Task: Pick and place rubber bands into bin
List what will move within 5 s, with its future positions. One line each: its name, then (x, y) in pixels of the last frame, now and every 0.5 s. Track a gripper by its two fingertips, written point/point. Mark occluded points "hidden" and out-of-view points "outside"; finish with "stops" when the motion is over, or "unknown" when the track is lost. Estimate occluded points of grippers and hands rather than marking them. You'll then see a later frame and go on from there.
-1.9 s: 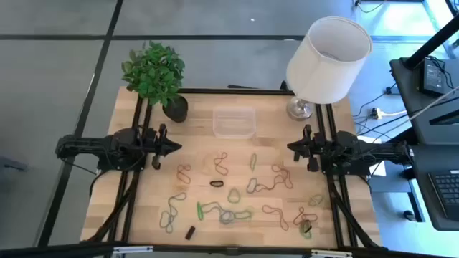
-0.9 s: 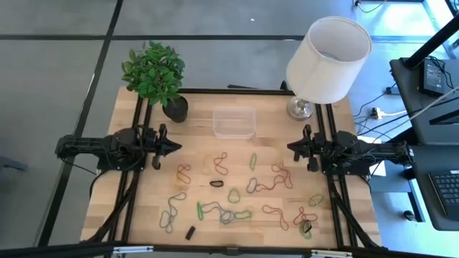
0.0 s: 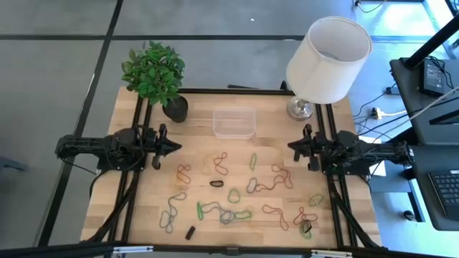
red rubber band: (283, 176) (283, 176) (283, 176) (283, 176) (283, 176) (283, 176) (284, 177) (265, 157) (241, 133) (223, 115) (227, 121)
robot's right gripper: (288, 146)/(288, 145) (290, 135)/(290, 135) (282, 131)/(282, 131) (289, 151)/(289, 151) (286, 166)/(290, 164) (284, 173)/(288, 169) (286, 172)/(287, 171) (286, 162)/(286, 162) (254, 128)/(254, 128) (232, 117)/(232, 117) (233, 128)/(234, 128)

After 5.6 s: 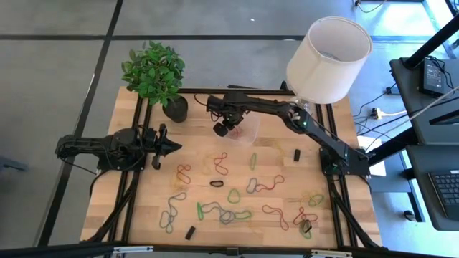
robot's left gripper: (182, 147)/(182, 147) (182, 147)/(182, 147) (182, 146)/(182, 146) (181, 145)/(181, 145) (189, 146)/(189, 146) (181, 148)/(181, 150) (169, 141)/(172, 147) (167, 143)/(169, 147) (175, 144)/(175, 144) (189, 135)/(189, 135) (217, 116)/(217, 116)
robot's right gripper: (231, 127)/(234, 125) (237, 127)/(239, 125) (239, 150)/(239, 150) (243, 173)/(243, 173) (263, 181)/(263, 181) (272, 179)/(272, 179) (270, 179)/(270, 179) (268, 176)/(268, 176) stops

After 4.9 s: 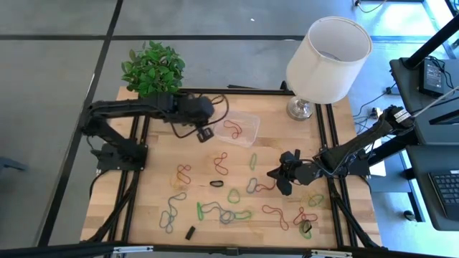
robot's left gripper: (209, 118)/(209, 118) (236, 122)/(236, 122) (236, 129)/(236, 129) (247, 132)/(247, 132) (251, 136)/(251, 136) (248, 138)/(248, 138) (244, 127)/(244, 127) (243, 123)/(243, 123) (239, 128)/(243, 130) (237, 128)/(240, 130) (238, 142)/(238, 142)

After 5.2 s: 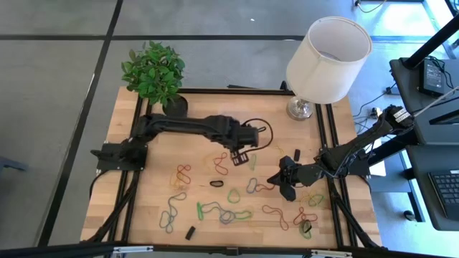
robot's left gripper: (238, 144)/(238, 144) (215, 149)/(215, 149) (192, 149)/(192, 149) (191, 155)/(191, 155) (192, 155)/(192, 155) stops
robot's right gripper: (267, 182)/(268, 182) (265, 176)/(265, 176) (257, 159)/(257, 159) (277, 149)/(279, 148) (282, 151)/(288, 148) (282, 152)/(284, 152) (277, 146)/(277, 146) (259, 118)/(259, 118) (240, 119)/(240, 119) (243, 125)/(245, 124) (251, 125)/(253, 123)

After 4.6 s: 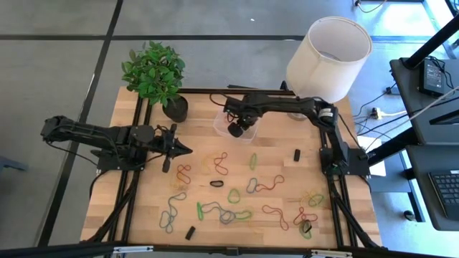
robot's left gripper: (193, 152)/(193, 152) (193, 152)/(193, 152) (193, 152)/(193, 152) (193, 151)/(193, 151) (196, 154)/(196, 154) (206, 156)/(206, 156) (204, 174)/(204, 174) (215, 179)/(216, 184) (215, 180)/(216, 186) (217, 175)/(217, 175) (232, 123)/(232, 123)
robot's right gripper: (245, 126)/(247, 124) (254, 124)/(255, 123) (258, 113)/(258, 113) (250, 122)/(250, 122) (264, 158)/(264, 157) (276, 173)/(276, 172) stops

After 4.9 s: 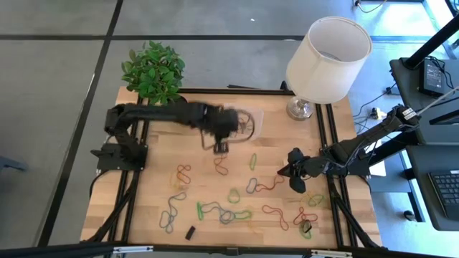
robot's left gripper: (228, 132)/(228, 132) (237, 117)/(237, 118) (236, 119)/(236, 123) (238, 114)/(239, 118) (232, 150)/(232, 150) (206, 166)/(206, 166) (194, 159)/(194, 159) stops
robot's right gripper: (278, 174)/(278, 174) (275, 168)/(275, 168) (274, 163)/(274, 163) (274, 163)/(274, 163) (276, 163)/(276, 162) (303, 170)/(303, 170) (306, 193)/(309, 190) (308, 199)/(312, 195) (307, 197)/(307, 197) (292, 176)/(292, 176) (250, 134)/(250, 134)

